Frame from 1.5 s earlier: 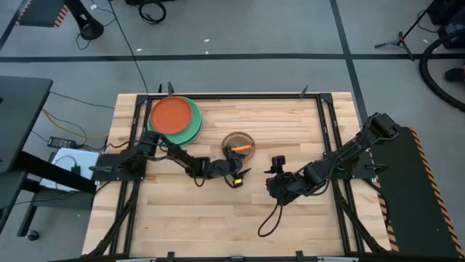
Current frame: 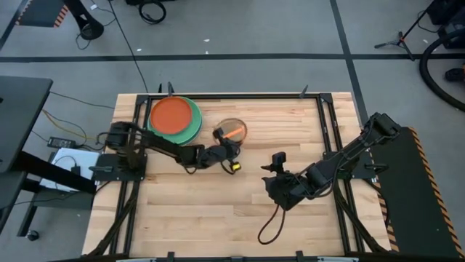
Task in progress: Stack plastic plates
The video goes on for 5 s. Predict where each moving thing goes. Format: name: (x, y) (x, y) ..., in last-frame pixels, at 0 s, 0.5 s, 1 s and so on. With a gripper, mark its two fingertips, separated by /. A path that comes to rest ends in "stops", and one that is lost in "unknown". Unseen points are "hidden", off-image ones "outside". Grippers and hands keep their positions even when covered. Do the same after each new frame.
clear plastic plate with orange stripe: (230, 133) (204, 127) (177, 121) (173, 116) stops
robot's left gripper: (242, 142)/(242, 142) (202, 115)/(202, 116) (185, 115)/(185, 116) (186, 110)/(187, 110) (185, 110)/(186, 111) (187, 112)/(189, 113) (185, 107)/(192, 110) (182, 107)/(187, 110) (191, 119)/(193, 126) (187, 120)/(189, 126) (188, 141)/(187, 149)
robot's right gripper: (263, 178)/(262, 168) (265, 182)/(264, 172) (263, 182)/(262, 172) (260, 183)/(258, 173) (261, 185)/(259, 175) (261, 186)/(259, 176) (262, 184)/(261, 173) (243, 172)/(243, 161) (233, 153)/(233, 142) (232, 117)/(234, 107) (228, 127)/(229, 117)

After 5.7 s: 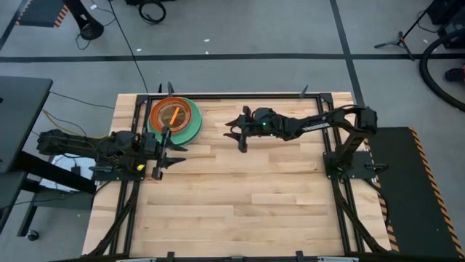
robot's right gripper: (224, 134)/(225, 125) (225, 131)/(226, 122) (233, 124)/(235, 115) (239, 118)/(241, 109) (260, 116)/(263, 107) (277, 115)/(280, 107) (278, 140)/(280, 133) (283, 152)/(283, 147) (298, 151)/(297, 145) (295, 148)/(295, 147) (298, 151)/(298, 151)

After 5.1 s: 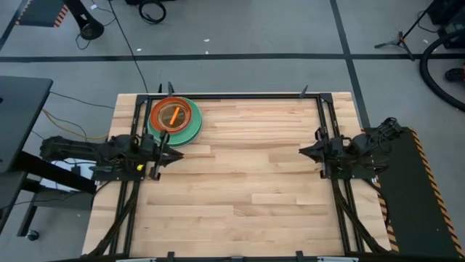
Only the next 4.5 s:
robot's left gripper: (184, 155)/(183, 157) (183, 157)/(183, 157) (180, 159)/(180, 160) (177, 168)/(177, 168) (182, 154)/(182, 154) stops
robot's right gripper: (299, 151)/(299, 151) (295, 156)/(295, 156) (296, 164)/(296, 163) stops

